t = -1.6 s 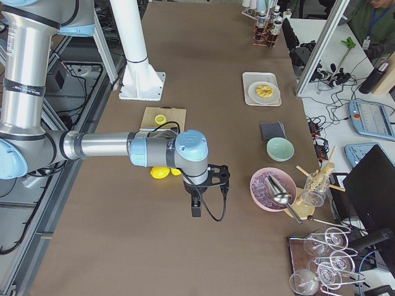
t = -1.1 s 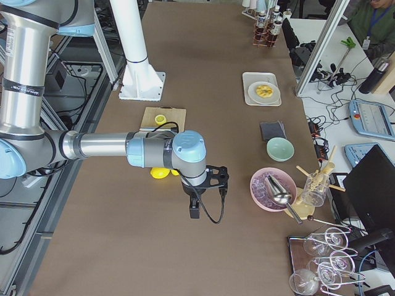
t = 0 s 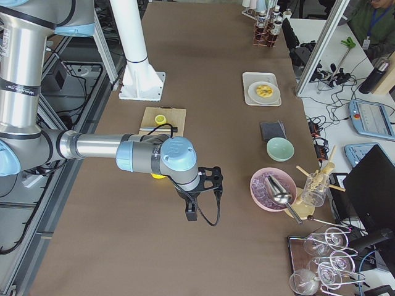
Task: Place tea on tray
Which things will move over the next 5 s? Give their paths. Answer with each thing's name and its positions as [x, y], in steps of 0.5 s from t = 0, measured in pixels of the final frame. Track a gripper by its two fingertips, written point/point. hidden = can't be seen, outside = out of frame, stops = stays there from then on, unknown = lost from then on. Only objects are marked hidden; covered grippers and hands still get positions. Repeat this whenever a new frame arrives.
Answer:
dark tea bottle with white cap: [260, 28] [260, 28] [260, 28] [260, 28] [260, 28] [260, 28] [260, 28] [260, 28] [261, 25] [260, 18] [255, 9]
robot's left gripper: outside outside outside outside/[257, 1] [264, 6]/[263, 13] [264, 10]/[263, 16] [263, 11]/[262, 16] [263, 13]/[262, 17] [264, 14]/[263, 16] [267, 5]/[266, 7] outside
robot's right gripper: [194, 192]/[195, 216] [201, 188]/[204, 211] [212, 182]/[218, 205] [212, 180]/[218, 203] stops

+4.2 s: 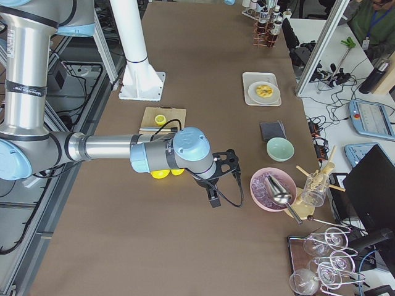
dark tea bottle with white cap: [262, 23] [258, 14] [254, 5] [242, 23] [229, 44] [220, 58] [216, 63] [211, 69] [211, 72] stops
robot's left gripper: [265, 10]/[265, 12] outside/[266, 0] outside [247, 6]/[245, 8] [235, 31]/[232, 32] [219, 51]/[215, 53] [209, 60]/[206, 62] [212, 59]/[208, 62] stops
robot's right gripper: [212, 179]/[218, 202] [211, 179]/[217, 202] [211, 178]/[217, 201] [214, 167]/[222, 189] [222, 139]/[234, 157] [225, 125]/[239, 140] stops

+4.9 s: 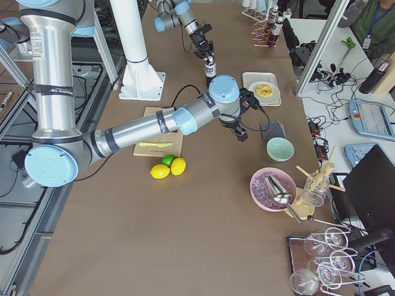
robot's left gripper: [212, 61]/[209, 64] [212, 63]/[208, 66] [211, 63]/[207, 66] [220, 52]/[210, 58] [231, 35]/[224, 38] [228, 10]/[223, 14] outside/[219, 5] outside/[215, 3] stops
robot's right gripper: [226, 123]/[240, 138] [226, 123]/[240, 138] [226, 123]/[240, 138] [228, 118]/[241, 133] [233, 91]/[245, 106] [228, 64]/[238, 76] [210, 51]/[219, 61] [201, 52]/[209, 61] [205, 58]/[212, 65] stops

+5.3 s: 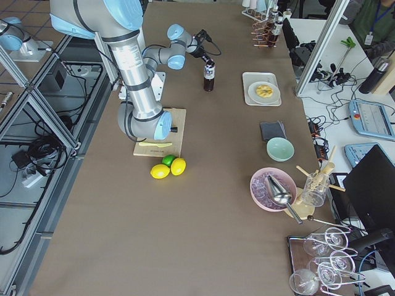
dark tea bottle with white cap: [209, 76] [215, 73] [220, 71] [228, 68] [243, 65] [250, 66] [257, 67] stops
robot's right gripper: [209, 60]/[214, 66] [211, 61]/[214, 64] [217, 56]/[220, 59] [234, 53]/[235, 57] [249, 50]/[251, 54] [258, 50]/[259, 53] [263, 53]/[264, 57] [263, 55]/[265, 58] [263, 47]/[267, 55] [257, 40]/[261, 50] [247, 69]/[248, 81]

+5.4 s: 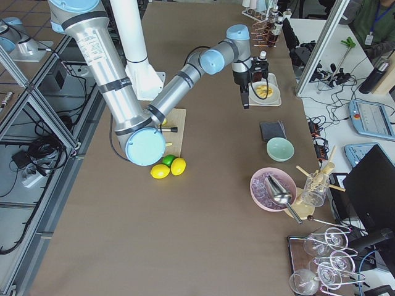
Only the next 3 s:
robot's right gripper: [244, 107]/[245, 119] [225, 162]/[230, 179] [204, 189]/[205, 210] [201, 193]/[200, 214] [203, 194]/[202, 216] stops

